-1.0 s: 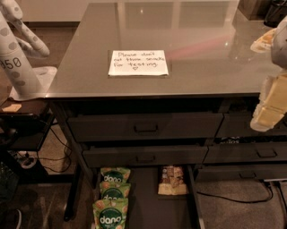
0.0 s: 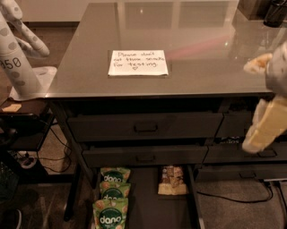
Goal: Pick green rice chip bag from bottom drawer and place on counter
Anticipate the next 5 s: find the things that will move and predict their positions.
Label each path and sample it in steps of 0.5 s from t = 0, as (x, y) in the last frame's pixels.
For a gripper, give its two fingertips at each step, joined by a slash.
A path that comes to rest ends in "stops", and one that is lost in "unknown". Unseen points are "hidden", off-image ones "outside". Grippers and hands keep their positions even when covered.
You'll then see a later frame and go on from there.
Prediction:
robot gripper: (245, 68)/(246, 148) (223, 108)/(220, 182) (201, 144)/(195, 208) (199, 147)/(193, 211) (192, 155)/(187, 217) (171, 161)/(168, 219) (155, 166)/(154, 221) (142, 171)/(142, 223) (132, 176)/(133, 225) (125, 180)/(126, 227) (122, 183)/(123, 227)

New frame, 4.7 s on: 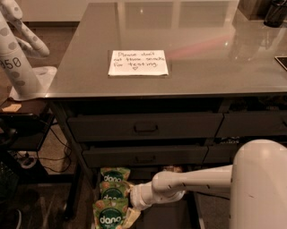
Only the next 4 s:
green rice chip bag: (110, 216) (110, 216) (110, 216) (110, 216) (110, 216) (110, 217) (113, 218) (113, 213) (113, 204)
robot gripper: (123, 182)/(124, 227) (122, 183)/(123, 227) (121, 186)/(122, 225) (120, 189)/(120, 221) (119, 197)/(118, 216) (119, 204)/(117, 212) (119, 206)/(118, 213) (121, 200)/(119, 209) (122, 190)/(120, 199)

